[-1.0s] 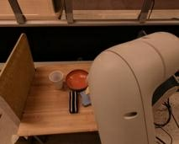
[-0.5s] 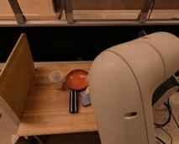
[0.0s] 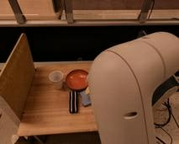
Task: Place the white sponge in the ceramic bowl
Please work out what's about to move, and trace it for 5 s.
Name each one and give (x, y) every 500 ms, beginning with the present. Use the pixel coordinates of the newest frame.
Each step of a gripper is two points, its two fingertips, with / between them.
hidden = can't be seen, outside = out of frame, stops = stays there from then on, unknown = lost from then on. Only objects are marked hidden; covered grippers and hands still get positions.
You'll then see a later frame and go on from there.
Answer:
robot's right gripper: (88, 94)/(105, 90) (88, 94)/(105, 90) (84, 102)/(101, 95) (84, 102)/(101, 96) (81, 106)/(97, 100) (82, 106)/(95, 102) (86, 103)/(89, 102) (85, 99)/(86, 99) (87, 86)/(88, 86) (87, 82)/(88, 82) (83, 75)/(84, 74)

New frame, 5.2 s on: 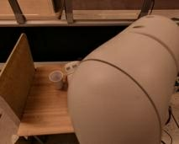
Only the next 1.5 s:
robot's right gripper: (83, 75)/(84, 74) (82, 69)/(83, 69) (80, 75)/(81, 74) (77, 78)/(83, 72)

